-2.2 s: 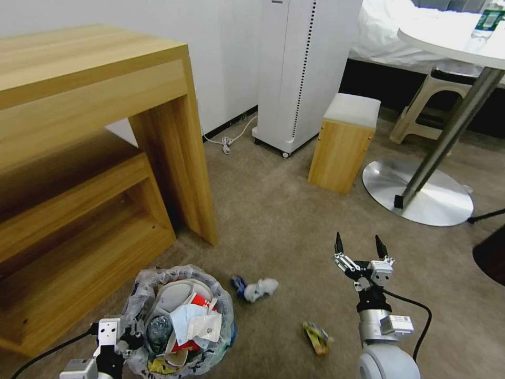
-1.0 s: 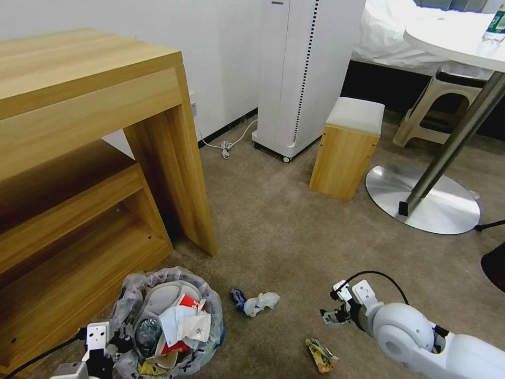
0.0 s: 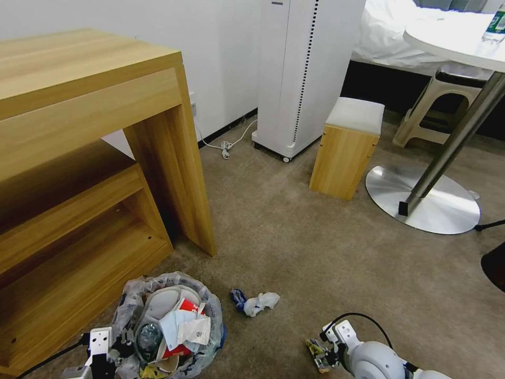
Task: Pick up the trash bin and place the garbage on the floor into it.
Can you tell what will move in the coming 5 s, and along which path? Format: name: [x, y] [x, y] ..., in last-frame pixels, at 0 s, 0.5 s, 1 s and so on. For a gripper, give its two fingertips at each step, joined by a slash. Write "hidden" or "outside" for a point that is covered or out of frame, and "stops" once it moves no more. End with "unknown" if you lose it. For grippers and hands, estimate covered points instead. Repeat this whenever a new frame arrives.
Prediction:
yellow snack wrapper: [321, 355] [321, 355] [321, 355] [321, 354] [320, 347] [288, 294] [227, 254] [195, 294] [183, 301] [182, 306] [187, 291]
robot's right gripper: [342, 339]/[316, 355] [340, 343]/[313, 359] [341, 344]/[314, 357] [332, 346]/[319, 353] [324, 348]/[322, 349] [305, 288]/[305, 289] [224, 251]/[224, 251] [194, 298]/[194, 298] [185, 296]/[180, 302] [208, 259]/[189, 277] [299, 224]/[271, 235]

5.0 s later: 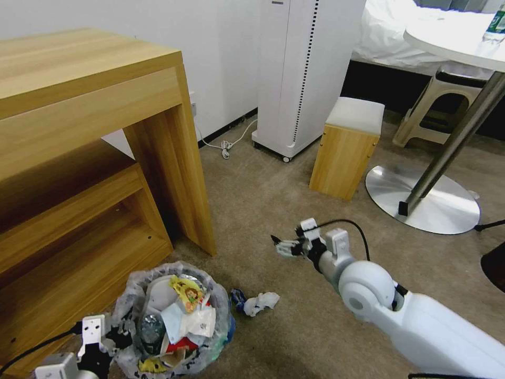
trash bin with plastic liner: [173, 321] [152, 314] [151, 314] [148, 317] [146, 320] [144, 322] [143, 323] [144, 324] [144, 324] [144, 324] [148, 325]
yellow snack wrapper: [187, 291] [163, 281] [159, 281] [156, 284] [153, 286] [152, 288] [151, 289] [152, 291] [153, 292] [153, 292] [157, 293]
crumpled white and blue plastic bag: [255, 302] [255, 302] [255, 302] [255, 302] [255, 302] [255, 302] [255, 302] [255, 302] [253, 303] [255, 297] [216, 252]
robot's left gripper: [131, 308]/[132, 308] [109, 304]/[110, 303] [107, 305]/[107, 305] [104, 309]/[105, 308] [101, 313]/[102, 313] [99, 316]/[100, 315] [98, 315]/[99, 315] [99, 317]/[100, 317] [99, 318]/[100, 317] [99, 317]/[99, 316] [103, 318]/[104, 317]
robot's right gripper: [299, 224]/[271, 235] [316, 251]/[288, 260] [300, 244]/[281, 263] [281, 253]/[273, 280] [268, 262]/[269, 292] [267, 276]/[268, 306] [264, 290]/[263, 319] [255, 286]/[254, 314] [254, 296]/[253, 317] [253, 305]/[253, 311] [247, 256]/[247, 257]

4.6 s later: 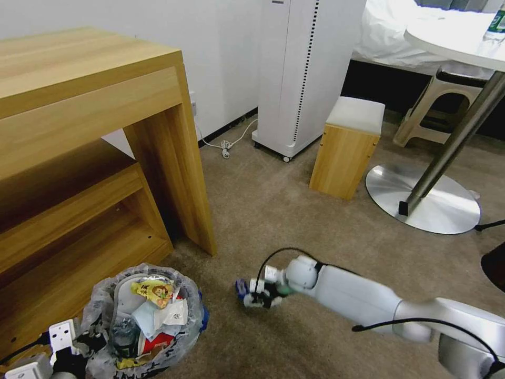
trash bin with plastic liner: [144, 324] [149, 326] [152, 326] [153, 327] [154, 326] [156, 326] [158, 325] [170, 321] [190, 313] [204, 306] [208, 301]
yellow snack wrapper: [153, 292] [158, 294] [160, 294] [160, 294] [162, 293] [165, 294] [166, 294] [175, 293] [191, 289] [204, 283] [208, 277]
crumpled white and blue plastic bag: [255, 295] [206, 242] [156, 259] [119, 310] [130, 314] [129, 323] [143, 329] [152, 325] [169, 319] [181, 313] [187, 308]
robot's left gripper: [99, 316]/[100, 316] [104, 319]/[105, 318] [111, 320]/[112, 320] [109, 320]/[110, 320] [110, 321]/[111, 321] [114, 320]/[114, 320] [113, 319]/[113, 319] [132, 313]/[133, 313] [157, 307]/[157, 306] [166, 296]/[167, 296] [171, 293]/[172, 293]
robot's right gripper: [253, 303]/[252, 307] [229, 239]/[229, 240] [118, 283]/[118, 283] [119, 319]/[119, 319] [131, 324]/[131, 324] [128, 313]/[122, 330] [141, 292]/[124, 329] [188, 194]/[166, 220] [244, 187]/[220, 210] [260, 203]/[237, 226] [263, 206]/[240, 228]

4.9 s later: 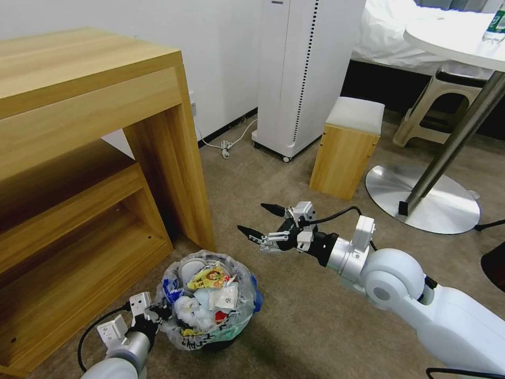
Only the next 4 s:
crumpled white and blue plastic bag: [186, 308] [189, 307] [193, 306] [198, 304] [196, 310] stops
robot's left gripper: [171, 293]/[172, 293] [171, 295]/[172, 295] [166, 299]/[178, 295] [151, 300]/[179, 289] [127, 285]/[163, 275] [118, 254]/[160, 250] [71, 221]/[127, 219] [43, 230]/[109, 223] [56, 247]/[117, 241]
robot's right gripper: [263, 206]/[240, 229] [260, 210]/[237, 231] [258, 212]/[236, 234] [256, 218]/[234, 240] [269, 184]/[245, 205] [336, 154]/[302, 168] outside/[458, 181] outside/[464, 238] [494, 273]/[437, 263]

